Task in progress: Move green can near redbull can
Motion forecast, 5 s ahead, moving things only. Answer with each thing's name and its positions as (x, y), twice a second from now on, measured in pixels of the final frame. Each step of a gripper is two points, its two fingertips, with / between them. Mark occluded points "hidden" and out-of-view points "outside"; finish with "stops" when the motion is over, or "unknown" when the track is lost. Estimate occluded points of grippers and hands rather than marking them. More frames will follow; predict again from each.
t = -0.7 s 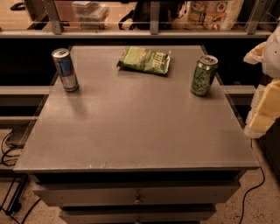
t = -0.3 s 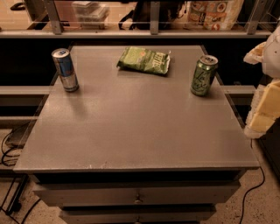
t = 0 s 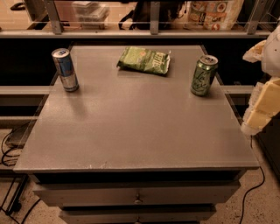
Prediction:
green soda can: (204, 76) (204, 76) (204, 76) (204, 76) (204, 76) (204, 76) (203, 76) (201, 76) (194, 68) (185, 61) (173, 62)
robot gripper with cream fingers: (247, 130)/(244, 58) (232, 120)/(242, 57) (224, 111)/(240, 55) (218, 106)/(237, 54) (207, 101)/(231, 53) (198, 93)/(224, 49) (192, 86)/(212, 52) (189, 79)/(198, 59) (183, 70)/(188, 56) (173, 64)/(179, 49) (161, 65)/(167, 50)

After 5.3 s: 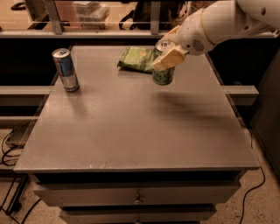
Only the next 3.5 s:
green soda can: (164, 63) (129, 62) (117, 61) (105, 63) (94, 67) (91, 71) (88, 72) (86, 72)
robot gripper with cream fingers: (153, 66)/(159, 51) (119, 66)/(123, 48) (107, 65)/(112, 47) (96, 67)/(99, 49) (84, 70)/(88, 53) (82, 74)/(86, 58) (78, 75)/(82, 59) (75, 75)/(80, 59)

